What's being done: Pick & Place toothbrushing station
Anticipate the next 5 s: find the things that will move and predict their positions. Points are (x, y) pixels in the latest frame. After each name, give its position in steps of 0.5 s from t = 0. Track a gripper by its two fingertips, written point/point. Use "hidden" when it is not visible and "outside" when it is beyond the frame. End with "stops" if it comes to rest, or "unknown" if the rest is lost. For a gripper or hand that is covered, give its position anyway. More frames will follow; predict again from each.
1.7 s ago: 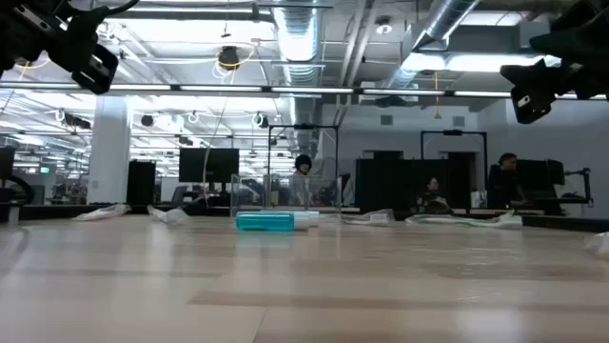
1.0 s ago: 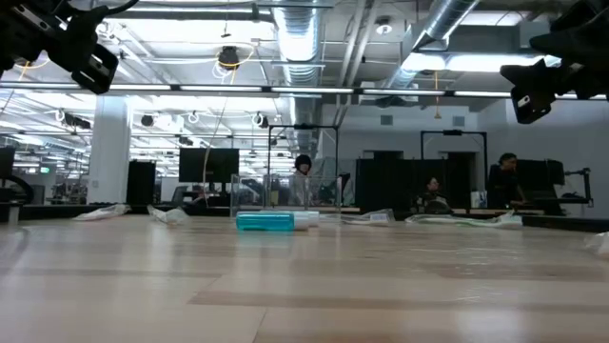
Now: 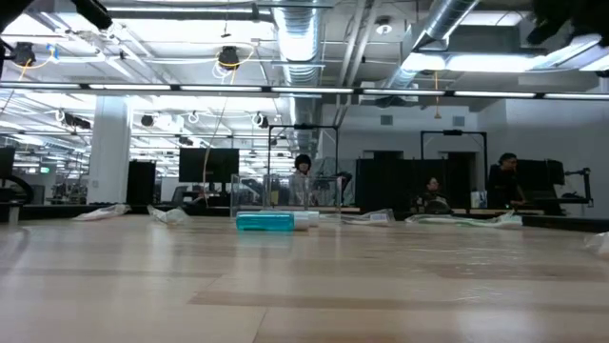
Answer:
teal mouthwash bottle with white cap: (272, 221) (272, 221) (272, 221) (272, 221) (272, 221) (272, 221) (272, 221) (272, 221) (274, 221) (295, 186) (321, 82)
robot's left gripper: outside outside outside outside outside (253, 101)/(247, 85) (249, 179)/(248, 177) (252, 197)/(252, 195) (253, 224)/(253, 224) (264, 227)/(266, 226) (318, 86)/(320, 75)

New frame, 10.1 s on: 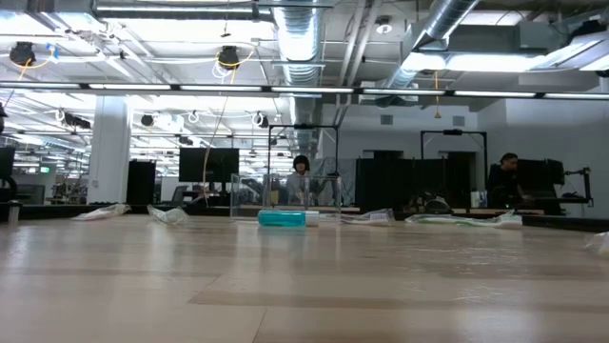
teal mouthwash bottle with white cap: hidden hidden hidden (306, 90) (297, 108) (290, 136) (293, 146) (296, 156) (304, 172) (307, 179) (305, 179)
clear plastic organizer: (285, 198) (285, 198) (285, 198) (285, 198) (285, 198) (286, 198) (286, 198) (286, 198) (300, 199) (306, 199) (306, 199)
robot's left gripper: outside outside (251, 25)/(254, 9) (232, 51)/(237, 39) (231, 52)/(236, 40) (230, 52)/(235, 40) (230, 52)/(235, 40) (231, 51)/(236, 39) stops
robot's right gripper: outside outside (309, 38)/(309, 45) (307, 69)/(307, 74) (299, 99)/(300, 104) (294, 123)/(296, 127) (294, 138)/(296, 142) (297, 140)/(299, 143) (306, 159)/(308, 162) (309, 161)/(311, 164) (302, 159)/(304, 162)

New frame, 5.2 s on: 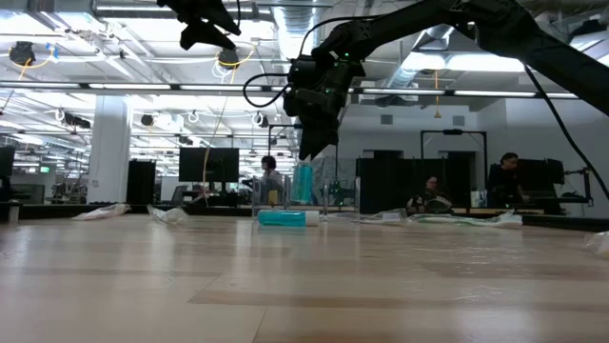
teal mouthwash bottle with white cap: (303, 179) (301, 177) (288, 174) (296, 190) (288, 192) (287, 192) stops
clear plastic organizer: (306, 199) (304, 199) (291, 198) stops
robot's left gripper: (235, 47)/(240, 35) (235, 47)/(240, 35) (236, 47)/(241, 34) (236, 47)/(241, 34) (236, 47)/(241, 34) (236, 46)/(241, 34) (238, 44)/(242, 32) (239, 42)/(243, 31) (245, 32)/(247, 18) (262, 64)/(261, 50) (290, 101)/(292, 87)
robot's right gripper: (302, 159)/(303, 162) (298, 157)/(300, 160) (289, 153)/(291, 156) (296, 172)/(298, 175) (289, 174)/(291, 177) (287, 175)/(292, 182) (276, 158)/(280, 166) (260, 120)/(265, 130) (267, 27)/(270, 41) outside outside

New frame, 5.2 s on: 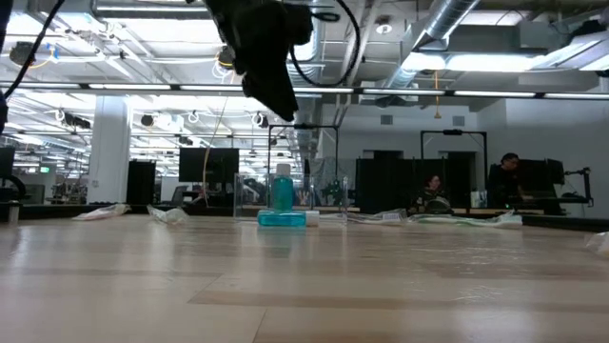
teal mouthwash bottle with white cap: (283, 191) (283, 191) (283, 191) (283, 191) (283, 191) (283, 191) (289, 193) (298, 195) stops
teal mouthwash bottle with white cap: (287, 218) (287, 218) (287, 218) (287, 218) (287, 218) (287, 218) (290, 219) (294, 218) (302, 187) (307, 102) hidden
robot's left gripper: (291, 122)/(294, 114) (296, 163)/(299, 161) (279, 189)/(281, 193) (282, 187)/(284, 192) (284, 191)/(286, 196) (284, 204)/(286, 209) (281, 207)/(284, 213) (280, 221)/(282, 227) (289, 209)/(290, 210) (300, 107)/(303, 104) (299, 15)/(302, 10)

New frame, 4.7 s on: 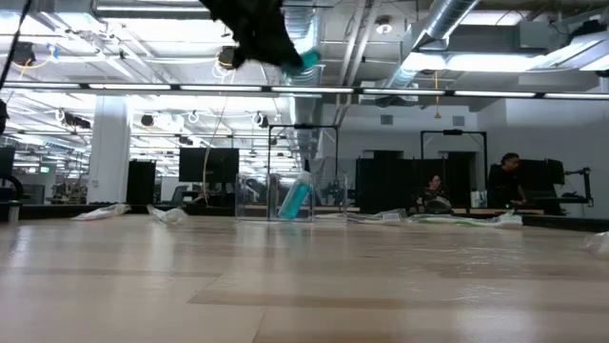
robot's left gripper: (297, 67)/(300, 63) outside outside outside outside outside outside outside outside outside outside

